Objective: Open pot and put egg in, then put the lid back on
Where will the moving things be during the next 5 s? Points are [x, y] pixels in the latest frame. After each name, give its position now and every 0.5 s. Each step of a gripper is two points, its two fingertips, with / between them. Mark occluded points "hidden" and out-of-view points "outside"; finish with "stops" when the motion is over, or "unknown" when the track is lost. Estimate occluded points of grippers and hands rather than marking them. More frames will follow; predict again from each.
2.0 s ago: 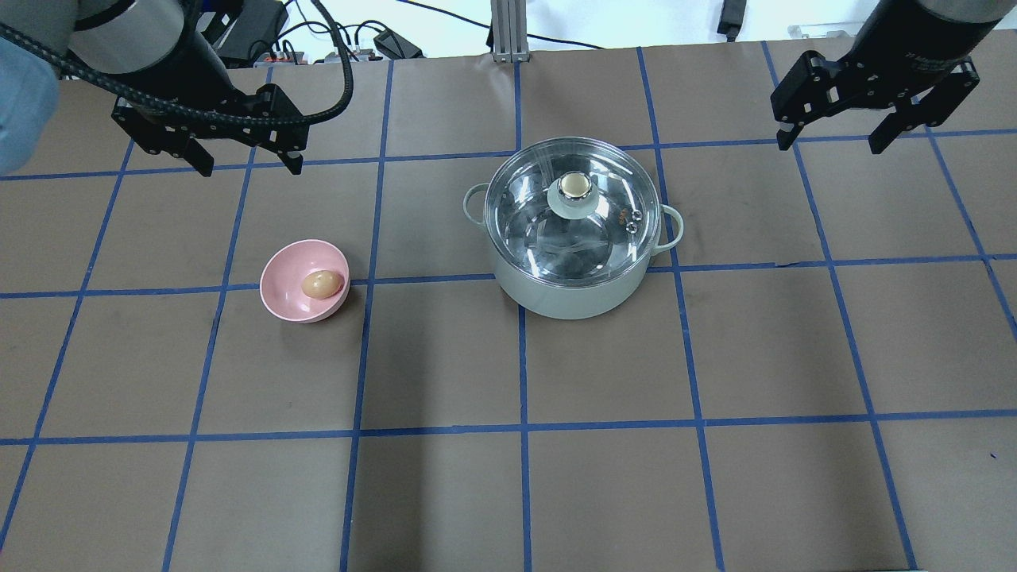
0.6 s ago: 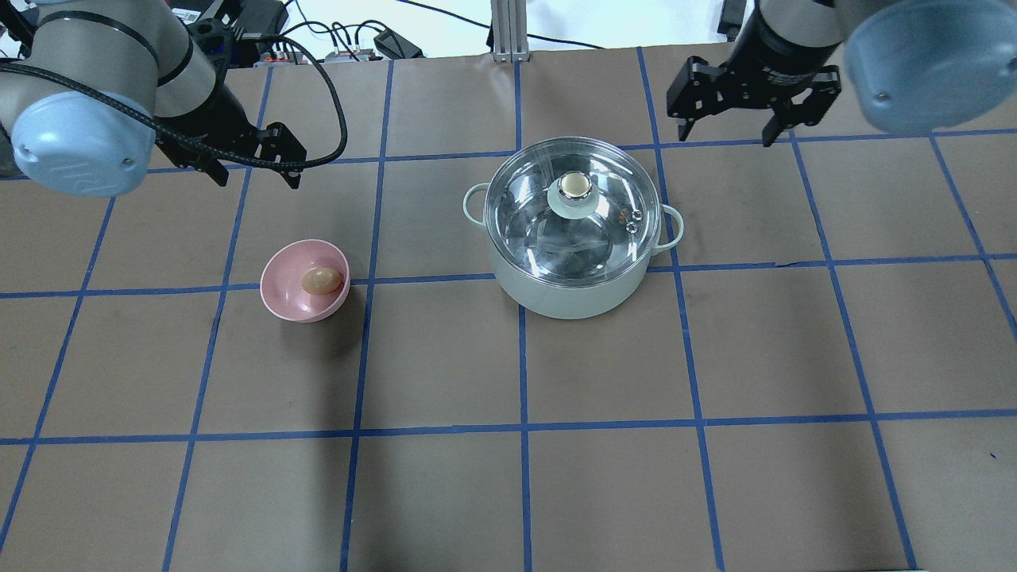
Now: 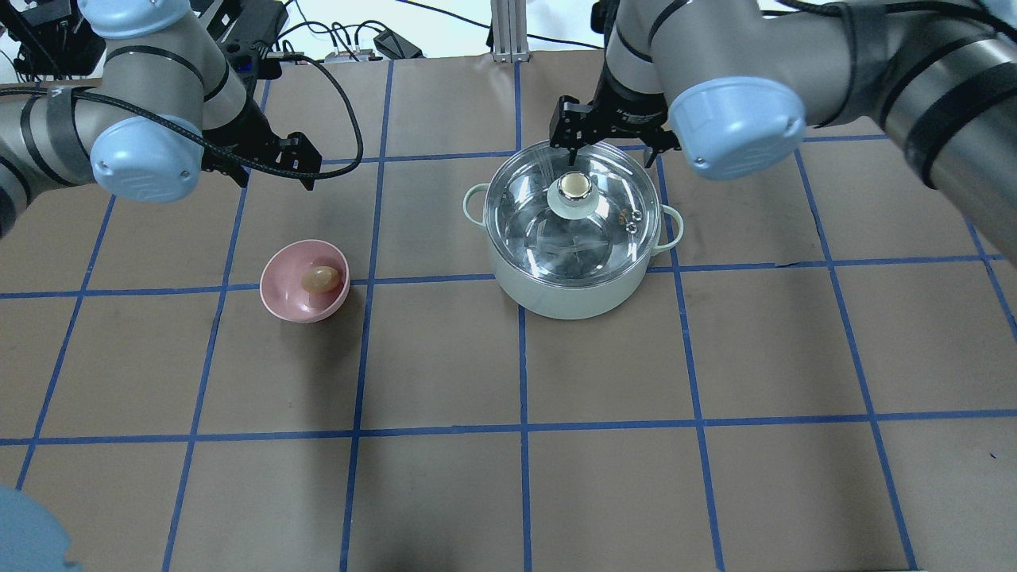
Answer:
glass pot lid: [572, 211] [572, 211] [572, 211] [572, 211] [572, 211] [572, 211] [573, 210] [627, 193] [691, 190] [751, 195] [787, 200]
robot's left gripper: [244, 190]/[305, 192] [250, 249]/[311, 247] [255, 273]/[314, 271] [262, 282]/[318, 280] [263, 284]/[320, 283] [264, 283]/[320, 284] [271, 261]/[326, 261] [276, 269]/[330, 268] [277, 273]/[330, 272] stops
robot's right gripper: [562, 171]/[631, 173] [548, 193]/[613, 195] [553, 194]/[616, 195] [555, 192]/[612, 194] [551, 191]/[608, 194] [555, 191]/[603, 193] [559, 190]/[594, 192] [598, 166]/[639, 169] [715, 152]/[760, 153] [764, 161]/[811, 162] [769, 169]/[817, 168]

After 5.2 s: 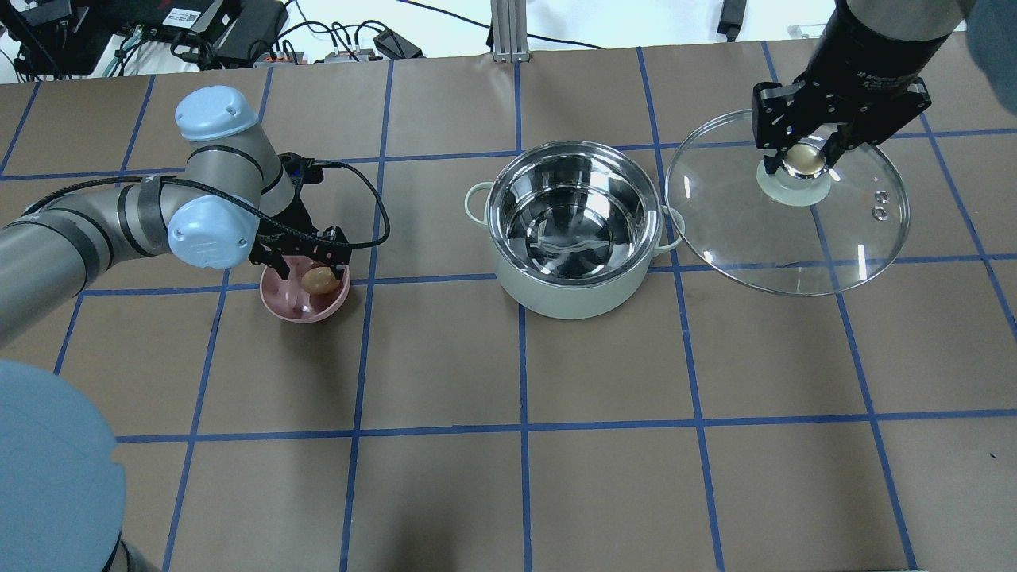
glass pot lid: [788, 202] [785, 205] [785, 205] [790, 210] [795, 215] [798, 218] [799, 218] [799, 218] [815, 216] [832, 215] [818, 204]
brown egg: [321, 283] [319, 281] [313, 280] [311, 276] [309, 272] [306, 256] [302, 225] [403, 189] [478, 208] [551, 230] [586, 239]
robot's left gripper: [285, 276]/[335, 276] [286, 276]/[334, 277] [295, 279]/[330, 280] [295, 281]/[330, 281] [294, 278]/[329, 279] [284, 257]/[320, 258] [280, 228]/[320, 227] [382, 187]/[425, 184] [506, 198]/[548, 191] [544, 213]/[586, 205] [499, 198]/[572, 187]
robot's right gripper: [771, 171]/[819, 170] [770, 174]/[817, 173] [769, 174]/[817, 173] [772, 176]/[820, 174] [775, 181]/[822, 176] [779, 188]/[826, 183] [780, 189]/[826, 183] [779, 188]/[826, 182] [779, 189]/[826, 182] [800, 187]/[847, 178] [843, 185]/[891, 177]

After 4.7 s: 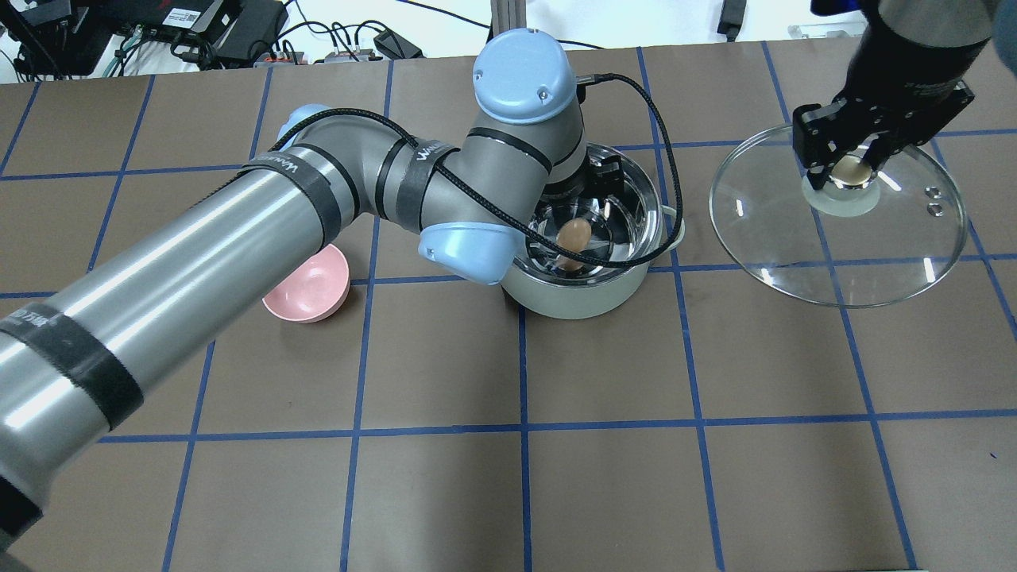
glass pot lid: [837, 214] [809, 199] [781, 184] [703, 181] [631, 191] [584, 199] [577, 210] [576, 218] [578, 220] [574, 216] [571, 215]
brown egg: [574, 237] [592, 239] [610, 242] stops
robot's left gripper: [541, 210]/[592, 200] [443, 186]/[518, 178] [286, 175]/[365, 176] [201, 181]/[283, 183] [192, 196]/[276, 190] [219, 208]/[303, 199] [236, 202]/[320, 195] [236, 192]/[320, 186] [235, 191]/[319, 185] [226, 188]/[312, 182] [223, 190]/[310, 183]
robot's right gripper: [817, 186]/[864, 177] [843, 184]/[891, 177] [798, 163]/[844, 155] [687, 158]/[729, 149] [598, 175]/[635, 165] [568, 181]/[603, 172] [554, 191]/[587, 182] [564, 203]/[597, 193] [562, 203]/[594, 193] stops

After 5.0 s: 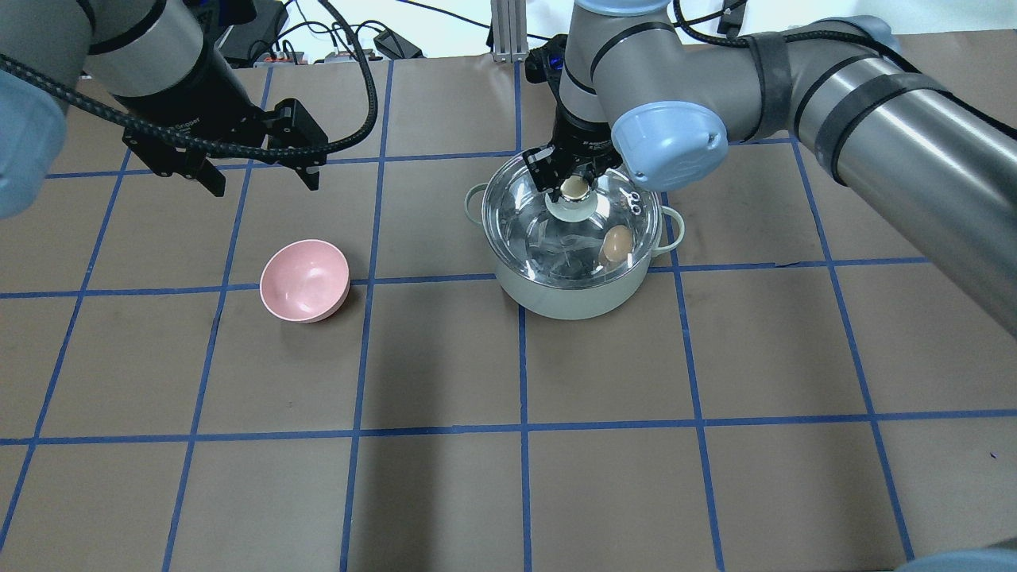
robot's right gripper: [555, 201]/[587, 192] [554, 197]/[586, 187] [554, 192]/[586, 182] [553, 192]/[586, 182] [557, 195]/[589, 185] [555, 198]/[587, 187] [558, 201]/[589, 191] [559, 203]/[592, 192] [558, 194]/[619, 172] [659, 179]/[732, 163] [734, 186]/[817, 173]

